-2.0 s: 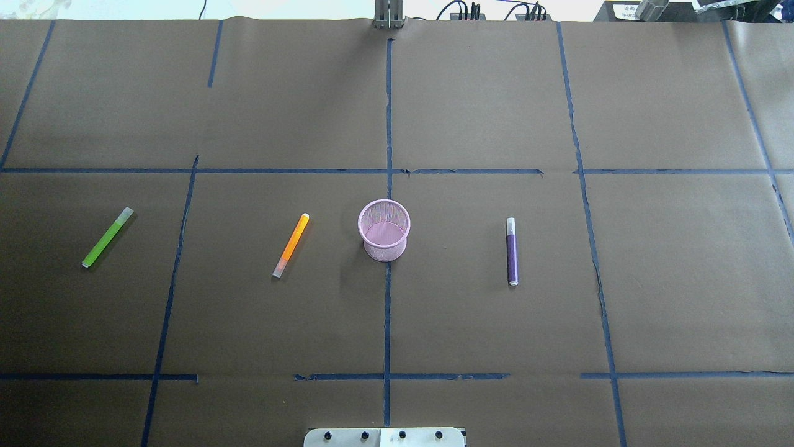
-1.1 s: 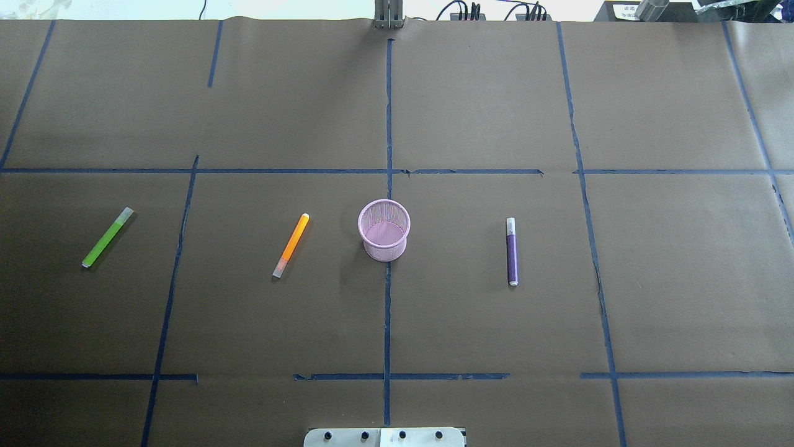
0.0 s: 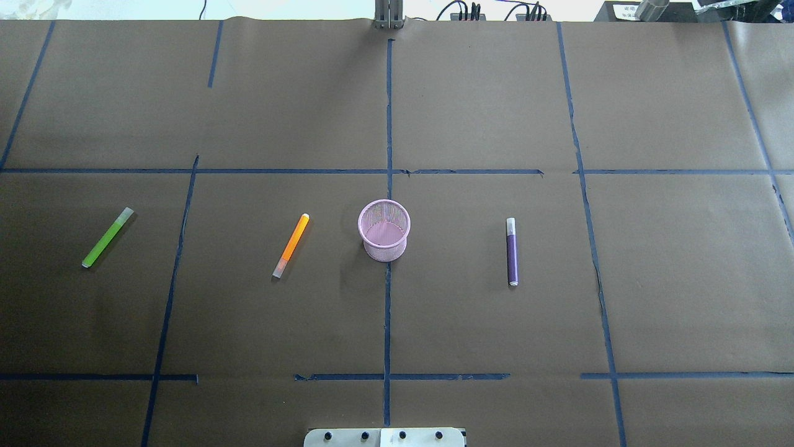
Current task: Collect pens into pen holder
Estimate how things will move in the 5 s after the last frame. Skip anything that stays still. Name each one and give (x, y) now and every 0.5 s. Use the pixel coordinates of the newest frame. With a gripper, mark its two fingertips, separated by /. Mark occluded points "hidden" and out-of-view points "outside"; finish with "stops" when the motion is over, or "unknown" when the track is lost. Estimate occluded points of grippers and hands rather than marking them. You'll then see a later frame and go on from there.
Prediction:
green pen: (108, 237) (108, 237) (108, 237) (108, 237) (108, 237) (108, 238) (110, 239) (149, 217) (212, 179) (269, 169) (324, 165)
robot's left gripper: outside (60, 185)/(104, 190) (99, 202)/(139, 206) (103, 205)/(139, 208) (105, 211)/(140, 214) (108, 219)/(134, 221) (114, 224)/(122, 224) (122, 209)/(129, 209) (197, 156)/(206, 156) (312, 140)/(319, 138) (375, 133)/(382, 131)

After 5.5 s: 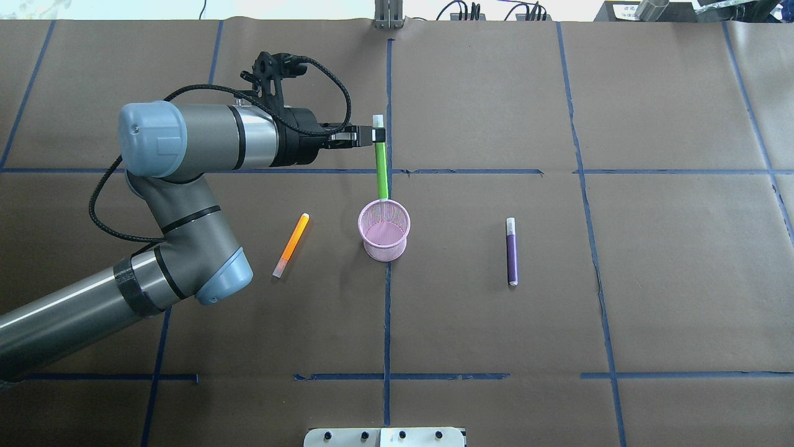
green pen: (381, 160) (384, 174) (386, 187) (388, 201) (389, 215) (390, 223) stops
robot's left gripper: (378, 135)/(384, 135) (382, 143)/(389, 145) (389, 168)/(395, 170) (382, 168)/(397, 173) (351, 156)/(390, 167) (271, 138)/(313, 146) (163, 142)/(205, 150) (110, 158)/(151, 168) (102, 164)/(143, 174) (98, 168)/(139, 179) (98, 168)/(138, 179)

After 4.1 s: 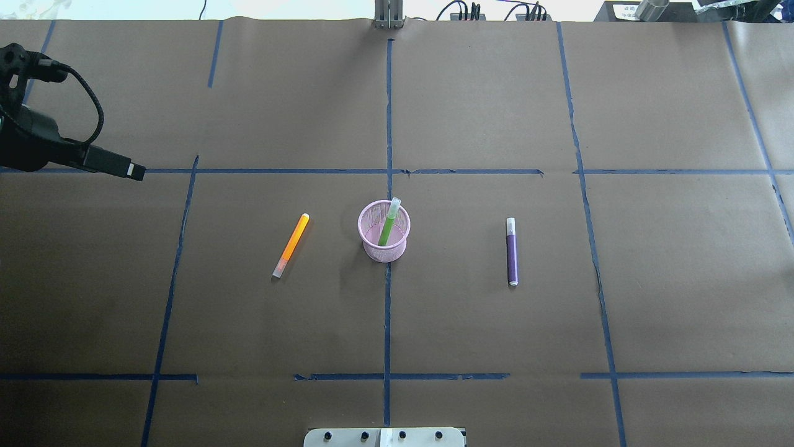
yellow pen: hidden hidden hidden hidden hidden hidden hidden (609, 51) (496, 104) (411, 171) (383, 192)
robot's left gripper: (101, 165)/(142, 175) (98, 168)/(139, 179) (97, 168)/(138, 179) (97, 168)/(138, 179) (98, 166)/(138, 179) (101, 160)/(138, 180) (125, 167)/(160, 188) (166, 179)/(198, 202) (189, 178)/(220, 201) stops
robot's right gripper: outside outside outside outside outside outside (760, 83)/(768, 81) (614, 34)/(622, 32) (465, 90)/(474, 88) (401, 162)/(410, 157) (373, 178)/(382, 173)

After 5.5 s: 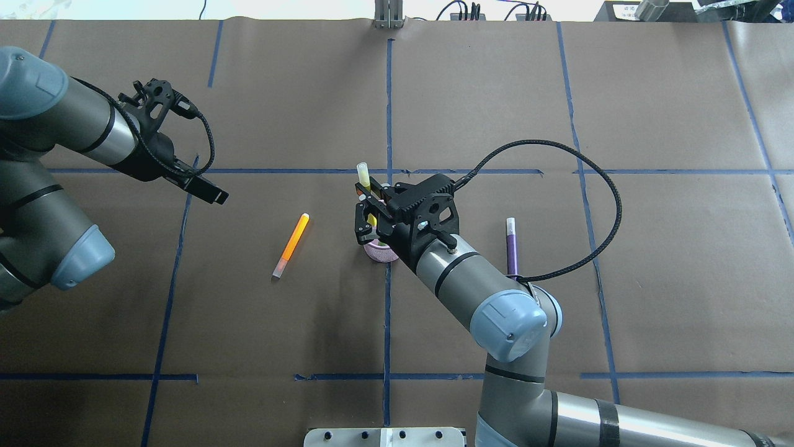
yellow pen: (368, 201) (375, 219) (382, 236) stops
orange pen: (292, 246) (292, 246) (292, 246) (292, 246) (292, 246) (292, 246) (292, 246) (292, 246) (292, 246) (292, 242) (300, 220)
robot's left gripper: (194, 177)/(225, 199) (194, 178)/(225, 200) (217, 186)/(248, 208) (243, 196)/(277, 217) (266, 206)/(304, 225) (269, 217)/(306, 236) (272, 222)/(306, 239) (282, 225)/(316, 241) (286, 228)/(312, 240) (295, 233)/(304, 237) (302, 208)/(310, 211)
robot's right gripper: (360, 187)/(368, 182) (354, 193)/(376, 181) (343, 196)/(390, 169) (394, 180)/(444, 155) (486, 151)/(538, 138) (515, 139)/(568, 131) (518, 137)/(571, 130) (520, 136)/(573, 130) (522, 136)/(575, 130) (522, 136)/(576, 130) (528, 140)/(580, 134)

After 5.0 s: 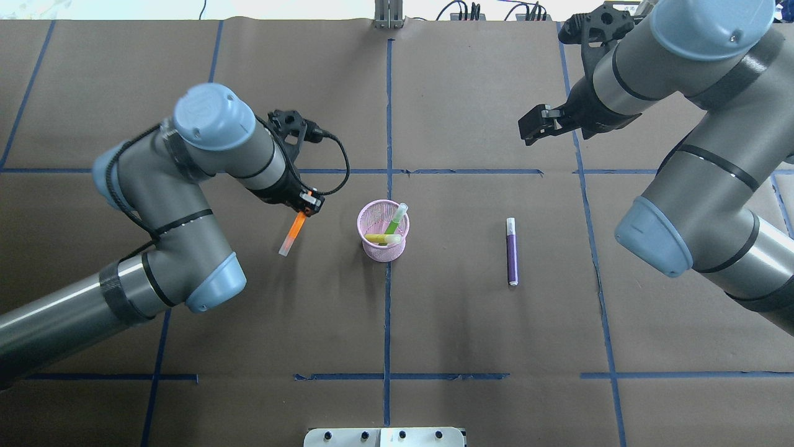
orange pen: (299, 222) (320, 173) (342, 175) (364, 180) (378, 189) (384, 203) (390, 217) stops
robot's left gripper: (302, 211)/(309, 214) (322, 160)/(330, 163) (367, 137)/(375, 141) (378, 158)/(384, 163) (385, 179)/(391, 184) (392, 194)/(410, 212) (381, 183)/(411, 212) (369, 158)/(400, 178) (313, 133)/(342, 142) (256, 135)/(282, 140) (238, 134)/(263, 139)
robot's right gripper: (527, 140)/(580, 133) (531, 143)/(584, 137) (532, 143)/(584, 137) (532, 143)/(584, 137) (532, 143)/(585, 137) (533, 144)/(585, 138) (532, 145)/(585, 139) (502, 167)/(553, 160) (493, 199)/(540, 193) (502, 223)/(548, 221) (501, 242)/(546, 239)

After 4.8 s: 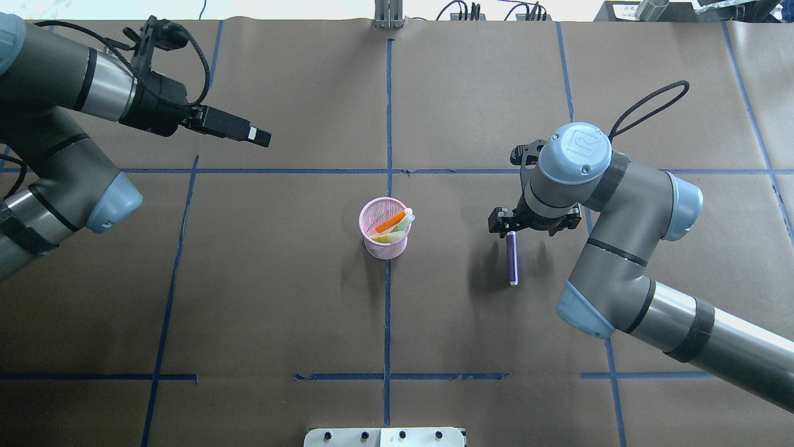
purple pen: (511, 251) (511, 251) (511, 251) (514, 245) (514, 235) (482, 187) (429, 164) (409, 167) (391, 172) (375, 177) (374, 192)
robot's left gripper: (244, 136)/(269, 141) (233, 131)/(258, 135) (231, 130)/(257, 134) (232, 130)/(257, 134) (232, 130)/(257, 134) (232, 130)/(257, 134) (232, 129)/(257, 136) (230, 131)/(255, 137) (223, 137)/(248, 143) stops
robot's right gripper: (503, 234)/(548, 232) (499, 250)/(541, 247) (500, 251)/(531, 248) (505, 247)/(529, 245) (511, 233)/(519, 233) (478, 185)/(487, 184) (424, 156)/(432, 155) (399, 151)/(408, 149) (379, 164)/(388, 161) (369, 170)/(378, 167) (370, 179)/(379, 176)

